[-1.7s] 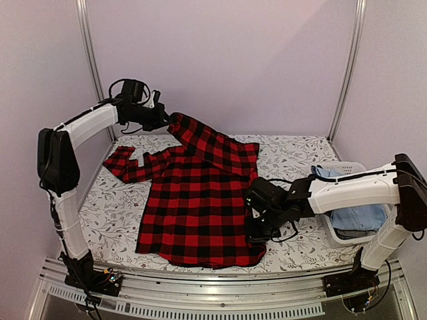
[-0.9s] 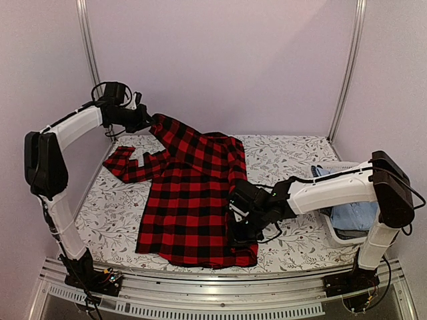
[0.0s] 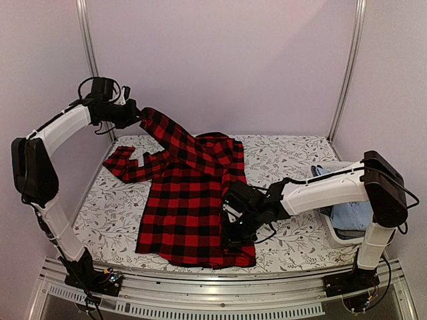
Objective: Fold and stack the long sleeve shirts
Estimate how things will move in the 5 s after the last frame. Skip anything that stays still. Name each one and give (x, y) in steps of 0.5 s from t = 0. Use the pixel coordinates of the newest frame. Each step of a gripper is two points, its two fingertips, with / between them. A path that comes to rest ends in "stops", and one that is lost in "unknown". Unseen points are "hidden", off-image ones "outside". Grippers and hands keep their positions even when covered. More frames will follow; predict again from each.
robot's left gripper: (144, 117)/(144, 117) (142, 115)/(142, 115) (138, 126)/(138, 126) (141, 129)/(141, 129) (161, 138)/(161, 138) (195, 167)/(195, 167) (218, 208)/(218, 208) (225, 210)/(235, 212) (211, 212)/(223, 213) (210, 213)/(221, 214) (207, 214)/(218, 214)
robot's right gripper: (221, 248)/(221, 248) (219, 250)/(219, 250) (218, 252)/(219, 252) (212, 245)/(222, 244) (231, 253)/(236, 252) (233, 247)/(242, 246) (252, 205)/(265, 206) (253, 205)/(266, 205) (240, 217)/(250, 217) (233, 230)/(240, 230) (232, 228)/(241, 228)

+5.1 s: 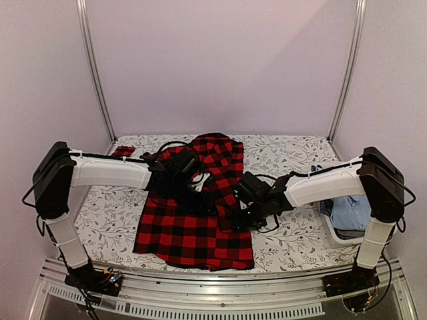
red and black plaid shirt: (191, 203) (191, 203) (191, 203) (191, 203) (191, 203) (191, 203) (191, 203) (191, 203) (194, 201) (209, 197) (217, 207)
robot's left gripper: (206, 213)/(217, 214) (202, 214)/(213, 215) (202, 214)/(212, 214) (213, 207)/(220, 207) (218, 221)/(224, 221) (217, 219)/(222, 219) (211, 201)/(217, 201) (195, 208)/(202, 208) (185, 222)/(192, 222) (200, 237)/(207, 238) (206, 253)/(214, 254)
robot's right gripper: (231, 228)/(240, 228) (234, 227)/(234, 227) (239, 238)/(246, 236) (234, 215)/(238, 215) (237, 234)/(240, 234) (240, 207)/(252, 208) (243, 179)/(251, 181) (240, 178)/(245, 179) (248, 176)/(248, 176) (261, 173)/(261, 173) (270, 181)/(271, 181)

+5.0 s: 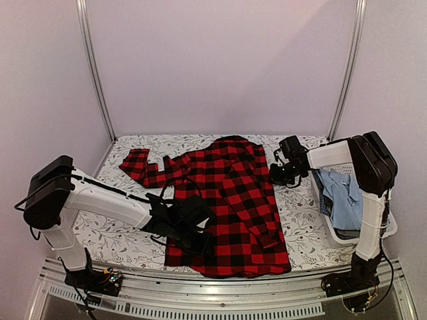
robot's left gripper: (206, 253)/(213, 255) (190, 205)/(201, 204) (143, 157)/(154, 153) (137, 154)/(147, 152) (135, 157)/(143, 155) (140, 155)/(140, 155) (152, 130)/(152, 130) (194, 164)/(194, 164) (209, 179)/(209, 179) (215, 183)/(215, 183) (217, 189)/(217, 189)
robot's right gripper: (270, 181)/(271, 181) (269, 173)/(281, 176) (264, 146)/(282, 149) (273, 130)/(294, 134) (278, 138)/(299, 142) (279, 139)/(300, 143) (279, 144)/(300, 147) (272, 156)/(291, 160) (243, 168)/(256, 175) (232, 165)/(242, 177) (227, 174)/(234, 185)

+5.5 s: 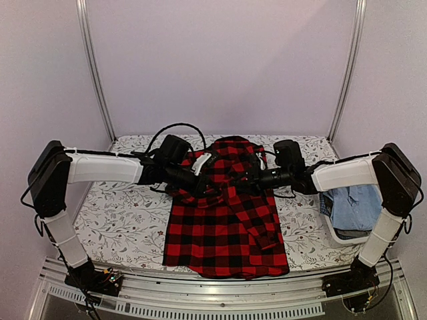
red and black plaid shirt: (224, 211) (224, 211) (224, 211) (224, 211) (223, 211) (219, 209) (222, 206) (227, 203) (233, 203) (236, 203) (237, 207)
robot's left gripper: (220, 194)/(220, 194) (212, 195)/(218, 197) (172, 222)/(181, 221) (159, 255)/(169, 254) (168, 264)/(170, 264) (158, 261)/(158, 261) (162, 253)/(162, 253) (184, 245)/(184, 245) (210, 250)/(210, 250) (219, 253)/(220, 253) (215, 245)/(226, 249)
robot's right gripper: (230, 184)/(232, 187) (232, 188)/(232, 188) (238, 181)/(238, 181) (245, 200)/(245, 200) (244, 205)/(244, 205) (240, 204)/(240, 204) (228, 144)/(228, 144) (248, 110)/(248, 110) (278, 90)/(278, 90) (279, 92)/(279, 92) (273, 116)/(273, 116)

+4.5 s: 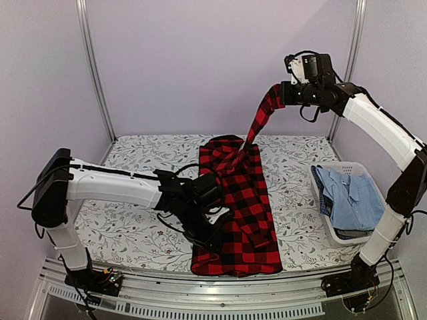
robot's left gripper: (219, 253)/(220, 254) (214, 242)/(225, 245) (205, 188)/(213, 186) (218, 180)/(224, 177) (211, 181)/(219, 178) (211, 184)/(219, 181) (217, 182)/(217, 182) (218, 175)/(218, 175) (212, 182)/(213, 182) (199, 179)/(210, 177) (197, 187)/(202, 186)
robot's right gripper: (279, 93)/(279, 93) (272, 119)/(272, 119) (248, 171)/(248, 171) (246, 183)/(246, 183) (240, 199)/(240, 199) (240, 200)/(240, 200) (238, 202)/(238, 202) (220, 220)/(220, 220) (209, 232)/(209, 232) (207, 236)/(218, 230) (228, 178)/(231, 178)

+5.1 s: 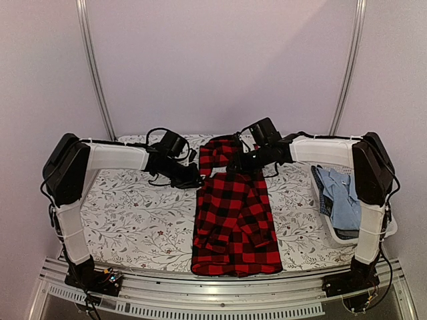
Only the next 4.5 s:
robot's left gripper: (199, 185)/(203, 184) (206, 183)/(209, 182) (202, 203)/(206, 202) (202, 207)/(205, 206) (202, 208)/(204, 207) (203, 196)/(206, 195) (220, 174)/(223, 174) (222, 164)/(225, 163) (222, 164)/(225, 163) (217, 160)/(220, 157)
robot's right gripper: (226, 171)/(228, 172) (230, 177)/(233, 178) (233, 174)/(236, 175) (235, 171)/(238, 172) (241, 192)/(245, 193) (241, 185)/(245, 186) (237, 164)/(241, 165) (235, 154)/(236, 154) (232, 155)/(233, 156) (232, 148)/(235, 150)

